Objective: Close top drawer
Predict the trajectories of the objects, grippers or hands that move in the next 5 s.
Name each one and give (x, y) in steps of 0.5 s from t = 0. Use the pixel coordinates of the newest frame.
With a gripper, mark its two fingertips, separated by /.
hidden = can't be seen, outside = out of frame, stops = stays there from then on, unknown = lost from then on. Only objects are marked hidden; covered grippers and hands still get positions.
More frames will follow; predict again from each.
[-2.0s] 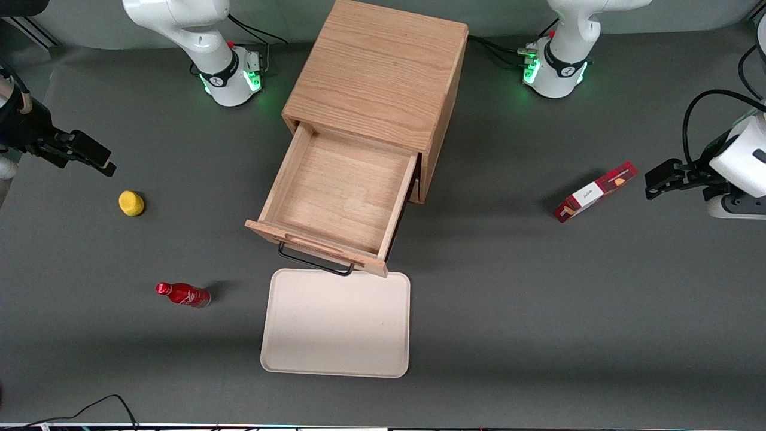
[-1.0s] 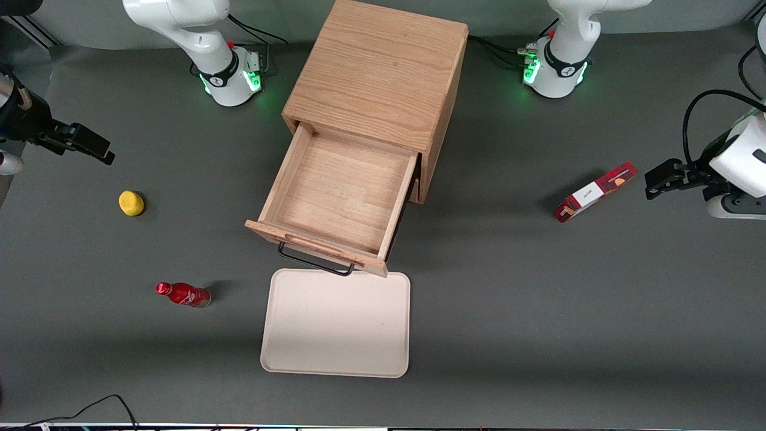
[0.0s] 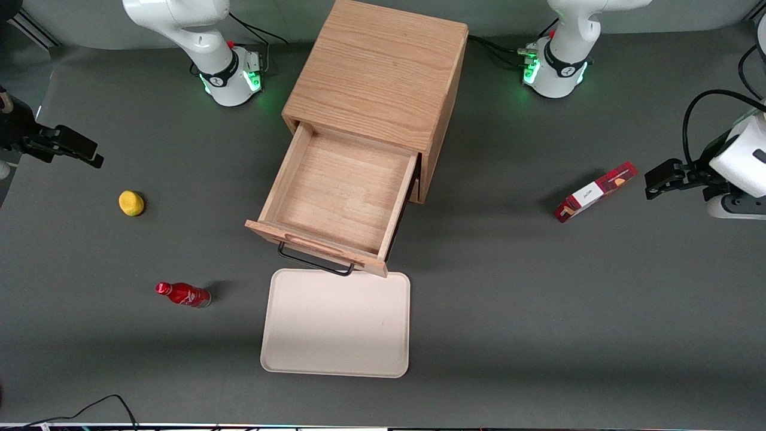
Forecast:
gripper: (55, 159)/(100, 164) (80, 187)/(129, 186) (161, 232)/(210, 223) (228, 247)/(275, 229) (212, 264)/(243, 223) (212, 258)/(235, 213) (217, 255)/(235, 212) (239, 272)/(259, 232) (272, 293)/(292, 256) (280, 293)/(299, 258) (283, 291)/(301, 256)

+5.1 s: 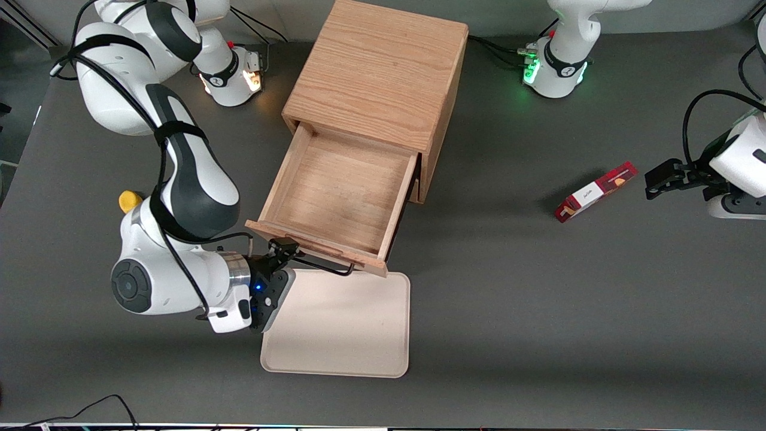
wooden top drawer: (339, 195) (341, 192) (343, 188) (345, 183) (348, 177) (352, 166) (355, 153) (360, 138) (365, 123) (370, 109) (371, 105)
gripper: (284, 289)/(302, 254) (289, 285)/(308, 251) (295, 280)/(315, 248) (303, 275)/(323, 243) (310, 267)/(329, 237) (313, 256)/(333, 225) (317, 243)/(338, 212) (323, 227)/(343, 196) (331, 210)/(350, 179) (335, 196)/(355, 166) (335, 189)/(355, 159)

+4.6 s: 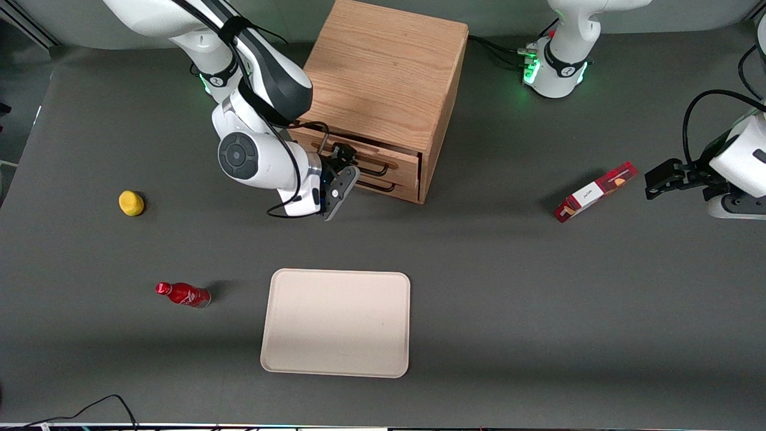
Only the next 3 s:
gripper: (335, 193)/(354, 162) (335, 189)/(355, 159) (326, 178)/(347, 146) (305, 173)/(330, 137) (232, 146)/(273, 117) (93, 146)/(140, 138) (78, 152)/(121, 156)

